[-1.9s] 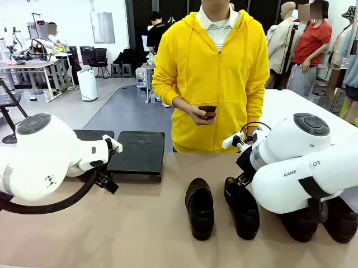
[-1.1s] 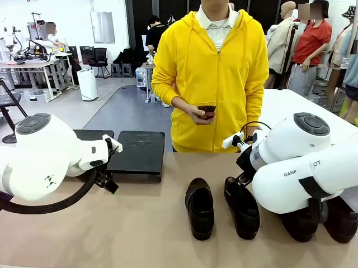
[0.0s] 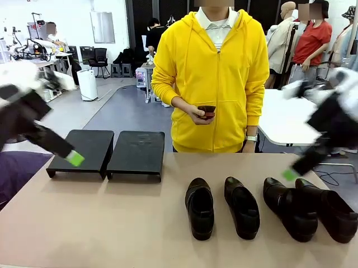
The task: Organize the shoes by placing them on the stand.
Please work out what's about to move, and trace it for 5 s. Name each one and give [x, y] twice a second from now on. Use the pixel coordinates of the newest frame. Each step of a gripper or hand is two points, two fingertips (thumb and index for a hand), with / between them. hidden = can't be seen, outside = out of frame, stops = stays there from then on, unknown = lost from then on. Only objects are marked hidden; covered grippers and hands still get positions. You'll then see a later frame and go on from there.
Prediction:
black leather shoe: [200, 209] [200, 209] [200, 209] [200, 209] [201, 208] [203, 189] [204, 149] [203, 127] [204, 126] stops
wooden shoe brush: [206, 112] [206, 113] [204, 114] [196, 116] [190, 117] [188, 117] [185, 114] [182, 109] [194, 97] [201, 103] [201, 106]
hand on the left: [204, 113]/[214, 118] [203, 114]/[213, 119] [201, 115]/[211, 120] [191, 118]/[203, 121] [185, 119]/[197, 123] [182, 119]/[195, 123] [179, 116]/[192, 120] [177, 110]/[189, 115] [191, 92]/[197, 101] [196, 100]/[208, 101] [197, 103]/[209, 103]
hand on the right: [242, 155]/[246, 162] [242, 155]/[246, 162] [228, 143]/[226, 154] [218, 165]/[221, 187] [210, 189]/[218, 206] [209, 184]/[219, 193] [210, 141]/[218, 154] [208, 116]/[215, 137] [209, 114]/[216, 135] [210, 113]/[216, 133] [213, 114]/[218, 134]
robot's left gripper: [86, 163]/[67, 153] [84, 163]/[65, 152] [84, 163]/[65, 152] [68, 159]/[50, 147] stops
robot's right gripper: [302, 159]/[283, 175] [311, 161]/[293, 177] [311, 161]/[293, 177] [330, 165]/[313, 182] [318, 165]/[300, 182] outside/[346, 180] outside/[333, 178] [346, 169]/[317, 175] [337, 184]/[309, 187] [332, 187]/[304, 190] [324, 198]/[297, 200]

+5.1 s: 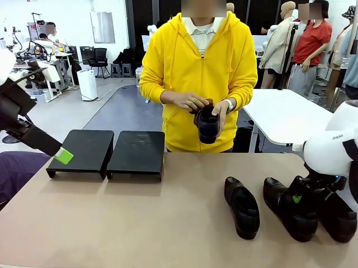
black leather shoe: [207, 125] [208, 124] [209, 123] [209, 122] [207, 120] [206, 120] [204, 130] [203, 159] [204, 195] [204, 208] [204, 210]
black leather shoe: [290, 210] [290, 210] [290, 210] [290, 210] [296, 208] [318, 184] [321, 167] [302, 161] [317, 161] [351, 165] [342, 173]
wooden shoe brush: [201, 107] [202, 105] [202, 104] [202, 103] [194, 94] [188, 97] [186, 98] [182, 100] [179, 102] [182, 104] [189, 103]
hand on the left: [197, 103]/[209, 103] [197, 102]/[209, 102] [198, 101]/[210, 101] [197, 100]/[209, 101] [191, 88]/[197, 97] [187, 91]/[191, 104] [184, 93]/[189, 106] [179, 94]/[183, 107] [176, 95]/[180, 109] [180, 97]/[184, 111] [186, 98]/[191, 111]
hand on the right: [213, 114]/[219, 134] [215, 113]/[220, 133] [216, 113]/[221, 133] [216, 112]/[221, 132] [215, 110]/[220, 130] [213, 110]/[219, 129] [212, 120]/[217, 139] [210, 150]/[218, 165] [211, 188]/[220, 206] [213, 184]/[216, 202] [215, 141]/[210, 155]
robot's right gripper: [322, 199]/[295, 200] [317, 197]/[292, 198] [309, 199]/[290, 202] [303, 202]/[295, 203] [305, 202]/[303, 202] [335, 174]/[333, 174] [340, 171]/[338, 171] [328, 156]/[325, 156] [340, 153]/[337, 153] outside outside

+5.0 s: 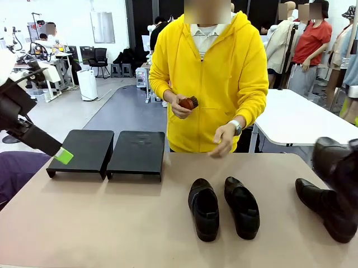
black leather shoe: [242, 208] [242, 208] [242, 208] [242, 208] [242, 208] [242, 208] [242, 208] [242, 208] [242, 208] [243, 208] [237, 171]
black leather shoe: [342, 173] [262, 181] [182, 189] [173, 208] [153, 216] [151, 218] stops
wooden shoe brush: [189, 103] hidden hidden hidden hidden [194, 102] [200, 101] hidden [192, 106] stops
hand on the left: [186, 98]/[191, 111] [185, 98]/[190, 111] [185, 98]/[190, 111] outside outside [190, 98]/[196, 110] [196, 97]/[202, 109] outside [189, 100]/[194, 113] stops
hand on the right: [215, 141]/[210, 155] outside outside outside [232, 152]/[235, 159] [230, 152]/[234, 159] [221, 145]/[223, 152] [241, 143]/[241, 159] [255, 203]/[262, 218] [254, 207]/[261, 228] [247, 165]/[252, 186]
robot's right gripper: outside [250, 173]/[247, 174] [194, 177]/[192, 177] [186, 196]/[184, 196] [166, 206]/[164, 206] [162, 211]/[160, 211] [166, 207]/[150, 207] [195, 188]/[164, 190] [288, 180]/[257, 179] [225, 213]/[193, 221] [196, 213]/[167, 223]

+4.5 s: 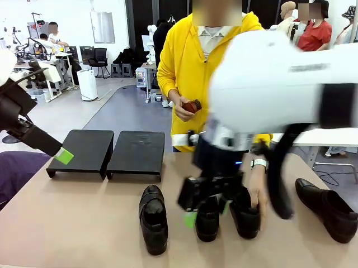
black leather shoe: [243, 208] [237, 171] [232, 134] [224, 123] [217, 119] [220, 120] [225, 121] [229, 122] stops
wooden shoe brush: [192, 107] [192, 105] [192, 103] [191, 102] [190, 100] [197, 101] [207, 102] [214, 104] stops
hand on the left: [189, 101]/[194, 114] [190, 99]/[194, 112] [191, 98]/[195, 110] [190, 97]/[194, 109] [187, 96]/[194, 107] [194, 97]/[203, 104] [204, 99]/[215, 100] [211, 100]/[223, 99] stops
hand on the right: [254, 207]/[261, 228] [247, 165]/[252, 186] [240, 123]/[243, 145] [232, 113]/[235, 134] [225, 110]/[228, 132] [228, 111]/[232, 133] [235, 113]/[239, 136] [239, 113]/[243, 137] stops
robot's left gripper: [68, 159]/[49, 147] [68, 159]/[49, 147] [68, 159]/[49, 147] [68, 159]/[49, 147] [68, 159]/[49, 147] [68, 159]/[49, 147] [68, 159]/[49, 147] [71, 160]/[52, 148] [155, 175]/[129, 173] [167, 173]/[140, 176] [175, 186]/[148, 190]
robot's right gripper: [225, 213]/[193, 221] [196, 213]/[167, 223] [211, 203]/[182, 211] [278, 177]/[251, 174] outside outside outside stops

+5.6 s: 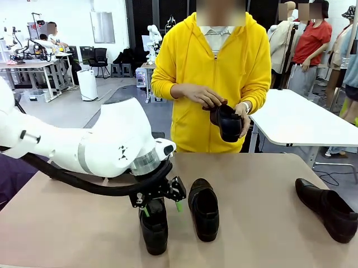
black leather shoe: [153, 220] [153, 220] [153, 220] [154, 220] [152, 220] [145, 220] [112, 213] [115, 214] [104, 162] [108, 137] [110, 136]
robot's left gripper: [180, 209]/[152, 213] [183, 213]/[156, 216] [179, 216]/[160, 218] [171, 220]/[166, 220] [167, 221]/[166, 221] [152, 221]/[150, 221] [117, 222]/[116, 221] [123, 219]/[121, 218] [101, 157]/[100, 157] [111, 136]/[110, 136] [114, 139]/[113, 139]

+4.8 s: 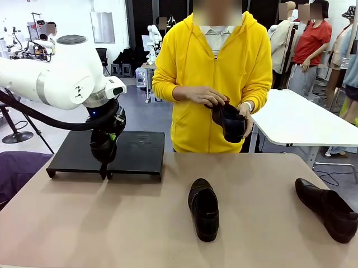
black leather shoe: [108, 135] [114, 138] [120, 142] [124, 145] stops
robot's left gripper: [113, 137]/[112, 137] [121, 139]/[121, 139] [125, 139]/[124, 139] [129, 143]/[128, 143] [135, 140]/[123, 139] [129, 138]/[108, 135] [52, 142]/[39, 142] [34, 170]/[15, 170] [34, 170]/[15, 170] [34, 170]/[15, 170] [38, 176]/[17, 178]
robot's right gripper: outside outside outside outside outside outside outside outside outside outside outside/[355, 183]

